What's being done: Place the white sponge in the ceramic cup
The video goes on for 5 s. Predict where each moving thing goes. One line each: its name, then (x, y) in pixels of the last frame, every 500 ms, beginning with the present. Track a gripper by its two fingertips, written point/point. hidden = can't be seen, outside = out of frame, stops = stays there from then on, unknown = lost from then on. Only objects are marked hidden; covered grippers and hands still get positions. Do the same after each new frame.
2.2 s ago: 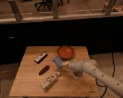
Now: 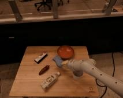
blue sponge: (58, 61) (58, 61) (57, 61) (59, 61) (62, 61) (68, 63) (72, 65) (76, 67) (79, 69) (80, 70) (80, 71)
robot's right gripper: (63, 67)/(62, 65) (62, 66)/(61, 65) (61, 66)/(61, 66) (62, 66)/(62, 66) (67, 67)/(67, 67) (73, 69)/(72, 68) (78, 72)/(77, 71) (82, 74)/(81, 74) (85, 77)/(84, 76) (86, 78)/(86, 77) (86, 79)/(85, 78)

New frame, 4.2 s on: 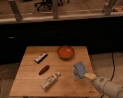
blue sponge: (80, 70) (80, 70) (80, 71) (80, 72) (80, 73) (79, 73) (79, 74) (79, 74) (80, 75) stops
robot's right gripper: (85, 78)/(85, 77) (86, 79)/(86, 78) (86, 79)/(85, 78) (85, 79)/(85, 78) (85, 80)/(84, 79) (84, 80)/(84, 79) (84, 80)/(84, 79) (84, 80)/(84, 79) (85, 81)/(84, 80) (86, 84)/(83, 77) (88, 88)/(80, 72)

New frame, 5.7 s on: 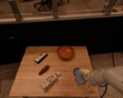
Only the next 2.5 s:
blue sponge: (80, 77) (85, 91) (86, 93) stops
robot's right gripper: (87, 88)/(79, 73) (86, 88)/(78, 73) (86, 88)/(78, 73) (86, 88)/(78, 73) (85, 88)/(77, 73) (84, 88)/(75, 73)

